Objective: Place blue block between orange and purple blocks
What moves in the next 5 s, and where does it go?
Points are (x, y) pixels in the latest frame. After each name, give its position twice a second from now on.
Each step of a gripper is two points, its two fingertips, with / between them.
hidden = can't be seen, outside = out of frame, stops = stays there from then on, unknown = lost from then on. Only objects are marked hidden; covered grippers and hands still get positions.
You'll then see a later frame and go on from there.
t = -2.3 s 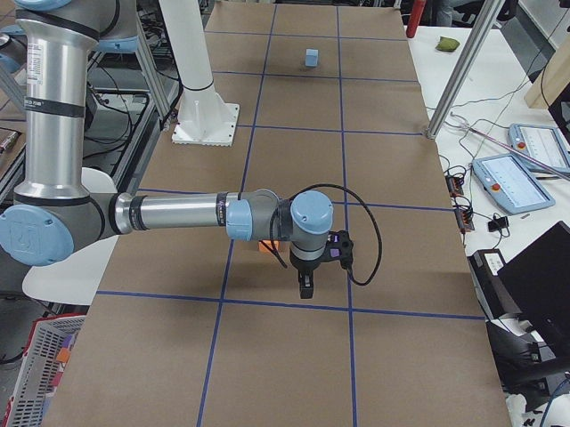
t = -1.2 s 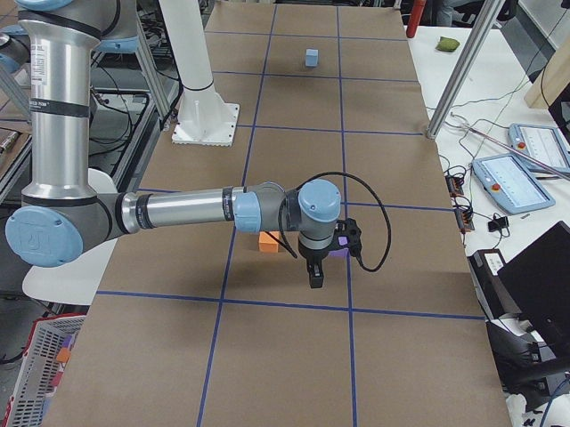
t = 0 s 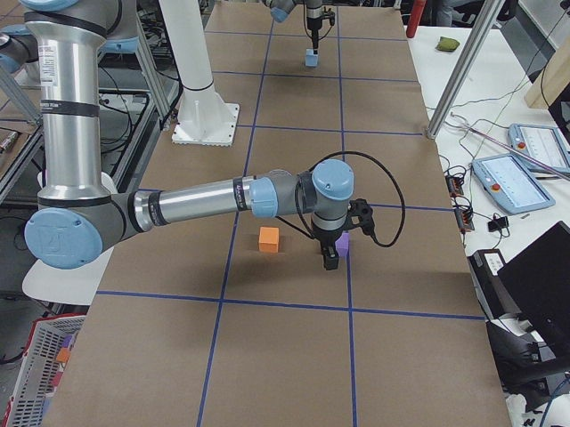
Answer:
light blue block: (312, 58) (312, 58) (312, 58) (315, 56) (319, 60) (317, 84) (316, 107) (314, 122) stops
robot's left gripper: (314, 48)/(314, 57) (310, 53)/(310, 62) (306, 59)/(305, 66) (305, 56)/(304, 61) (315, 59)/(315, 65) (315, 87)/(315, 94) (310, 114)/(310, 120) (307, 121)/(307, 129) (309, 118)/(308, 129) (327, 80)/(330, 89) (334, 53)/(336, 61)
robot's right gripper: (320, 237)/(328, 265) (322, 235)/(330, 263) (322, 233)/(330, 262) (320, 234)/(328, 262) (317, 237)/(324, 265) (318, 234)/(325, 263) (321, 229)/(326, 258) (323, 224)/(328, 253) (331, 211)/(338, 239) (337, 156)/(340, 181) (324, 90)/(323, 109)

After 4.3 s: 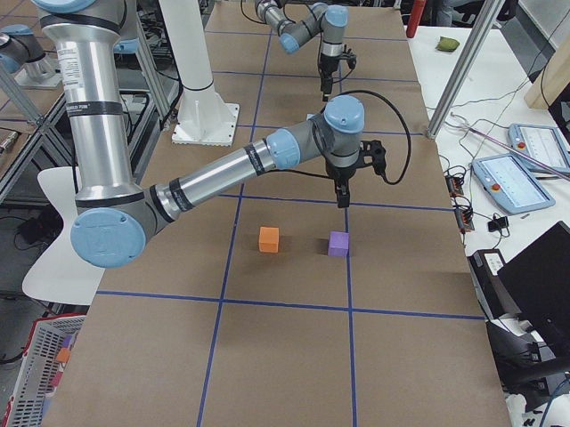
light blue block: (313, 125) (313, 125) (313, 125) (313, 125) (313, 125) (313, 123) (313, 118) (316, 118) (326, 132) (328, 176) (323, 211)
robot's left gripper: (321, 95)/(323, 104) (333, 61)/(336, 70) (332, 38)/(332, 46) (329, 21)/(328, 30) (330, 17)/(329, 26) (331, 17)/(330, 25) (331, 17)/(330, 25) (331, 17)/(330, 26) (331, 11)/(329, 19) (331, 6)/(328, 15) (331, 6)/(328, 14)
robot's right gripper: (337, 180)/(342, 207) (332, 106)/(332, 127) (311, 83)/(310, 98) (308, 98)/(309, 112) (311, 111)/(312, 125) (311, 118)/(312, 131) (312, 122)/(312, 131) (313, 109)/(313, 117) (321, 118)/(323, 128) (326, 173)/(330, 185) (322, 219)/(326, 232)

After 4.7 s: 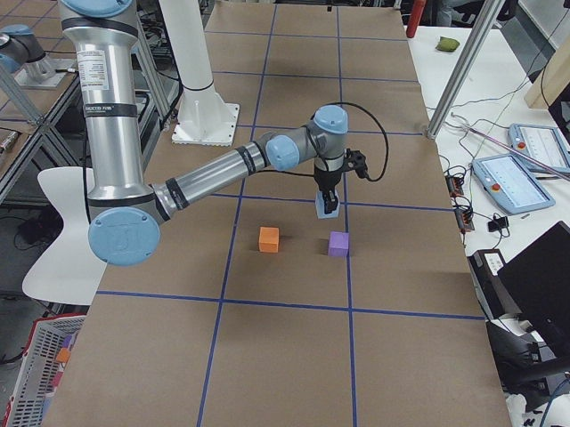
light blue block: (327, 206) (319, 215) (312, 225) (306, 234) (304, 239) (304, 239) (303, 240) (303, 241) (303, 241) hidden hidden
robot's left gripper: (331, 6)/(328, 14) (331, 6)/(328, 14) (331, 6)/(328, 14) (331, 6)/(328, 14) (331, 6)/(328, 14) (331, 6)/(328, 15) (331, 6)/(328, 15) (332, 3)/(329, 12) outside outside outside
robot's right gripper: (323, 200)/(328, 213) (318, 227)/(322, 241) (308, 225)/(309, 239) (303, 227)/(304, 241) (302, 233)/(303, 246) (302, 234)/(302, 247) (303, 228)/(304, 249) (316, 211)/(319, 234) (322, 228)/(329, 256) (307, 246)/(311, 277) (304, 249)/(306, 280)

